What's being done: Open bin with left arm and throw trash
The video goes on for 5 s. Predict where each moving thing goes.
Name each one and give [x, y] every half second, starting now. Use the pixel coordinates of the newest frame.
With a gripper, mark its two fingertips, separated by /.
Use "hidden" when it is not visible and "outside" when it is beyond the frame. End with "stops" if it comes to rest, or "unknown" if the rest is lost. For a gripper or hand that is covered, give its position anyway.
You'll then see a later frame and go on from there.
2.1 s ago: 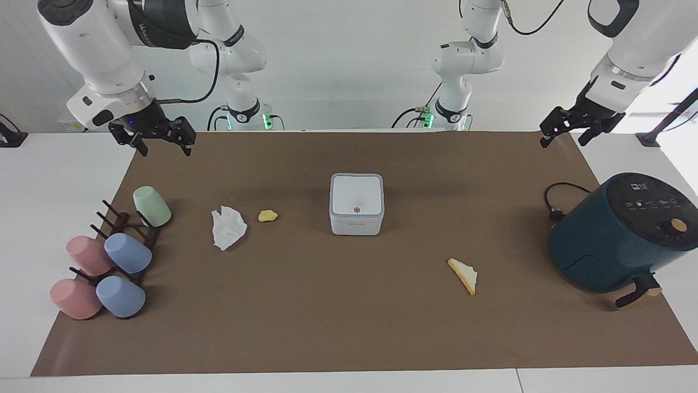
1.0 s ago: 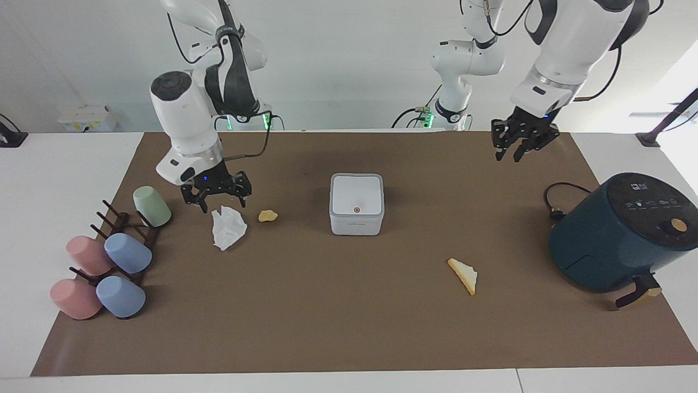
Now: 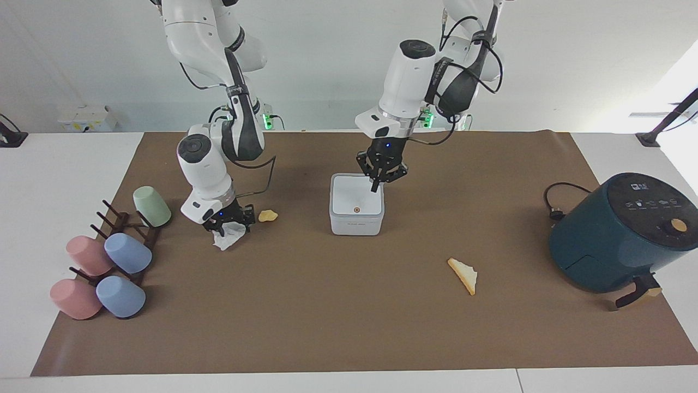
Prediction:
white bin lid: [357, 194] [357, 194] [357, 186] [358, 170] stops
crumpled white tissue: [228, 229] [231, 231] [241, 223] [287, 212] [356, 203] [359, 202] [364, 201] stops
robot's left gripper: [373, 192]/[374, 192] [361, 213]/[361, 213] [367, 195]/[367, 195] [431, 162]/[431, 162] [484, 156]/[506, 155] [524, 147]/[558, 145] [515, 176]/[549, 171] [474, 228]/[502, 216] [456, 260]/[479, 245] [447, 271]/[468, 257] [451, 267]/[455, 264]
robot's right gripper: [224, 235]/[248, 230] [236, 231]/[237, 231] [247, 218]/[247, 218] [290, 206]/[290, 206] [367, 202]/[367, 202] [360, 199]/[370, 200] [337, 198]/[367, 199] [255, 230]/[287, 221] [258, 226]/[286, 216] [255, 225]/[282, 216] [261, 224]/[278, 219]

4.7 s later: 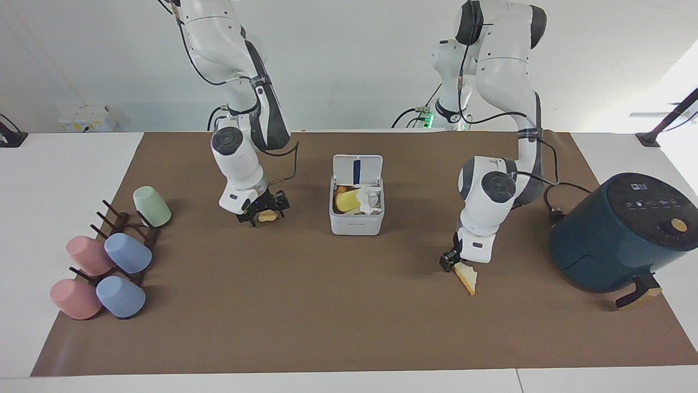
small yellow food scrap: [267, 216] [266, 215] [263, 215] [260, 215] [265, 210] [291, 204] [334, 196] [369, 189] stops
triangular bread slice: [464, 275] [465, 269] [418, 232] [372, 199] [362, 199] stops
robot's left gripper: [448, 271]/[464, 260] [452, 260]/[456, 258] [418, 210]/[421, 209] [365, 190]/[369, 189] [350, 183]/[364, 181] [349, 183]/[379, 179] [417, 183]/[448, 180] [489, 171]/[522, 169] [533, 153]/[569, 150] [545, 147]/[580, 144] [544, 147]/[579, 144]
robot's right gripper: [255, 225]/[282, 216] [265, 222]/[274, 219] [264, 220]/[267, 219] [261, 222]/[264, 221] [265, 215]/[269, 214] [292, 210]/[295, 210] [351, 195]/[354, 195] [355, 187]/[374, 192] [340, 188]/[369, 193] [262, 188]/[298, 188] [181, 150]/[220, 149]

